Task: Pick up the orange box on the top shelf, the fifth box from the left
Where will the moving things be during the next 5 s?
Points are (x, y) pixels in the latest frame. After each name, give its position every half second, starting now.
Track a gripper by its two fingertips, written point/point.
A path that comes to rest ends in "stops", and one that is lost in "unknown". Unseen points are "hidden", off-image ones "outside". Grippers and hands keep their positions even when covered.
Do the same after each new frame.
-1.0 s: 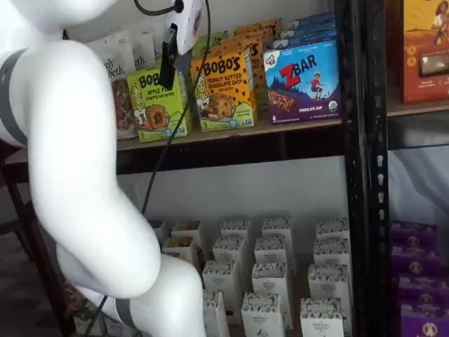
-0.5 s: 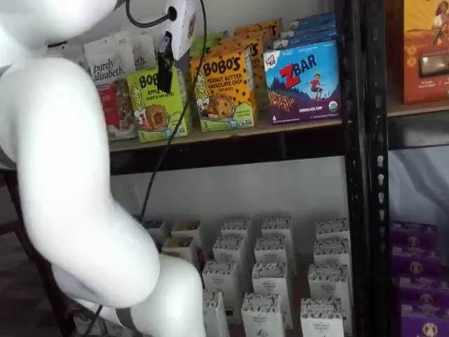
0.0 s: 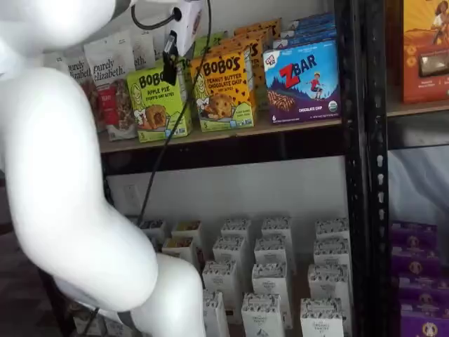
gripper: (172, 80)/(188, 55) (187, 71)/(203, 45) (198, 65)/(212, 39) (207, 64)/(220, 42) (207, 61)/(221, 38) (205, 60)/(219, 36) (207, 66)/(220, 42) (211, 70)/(222, 48) (212, 71)/(222, 53) (212, 74)/(222, 57) (213, 80)/(222, 64)

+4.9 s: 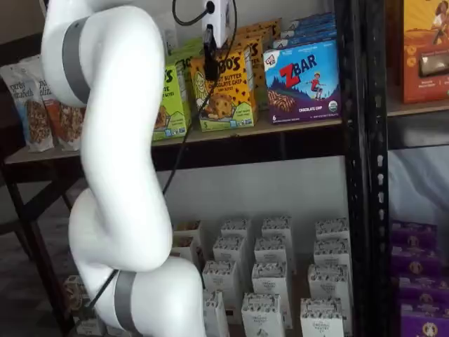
gripper: (213, 79)/(223, 62) (210, 83)/(220, 67) (211, 85)/(221, 68) (213, 87)/(223, 70) (215, 88)/(223, 73) (215, 86)/(221, 75) (214, 85)/(221, 74) (213, 85)/(220, 73) stops

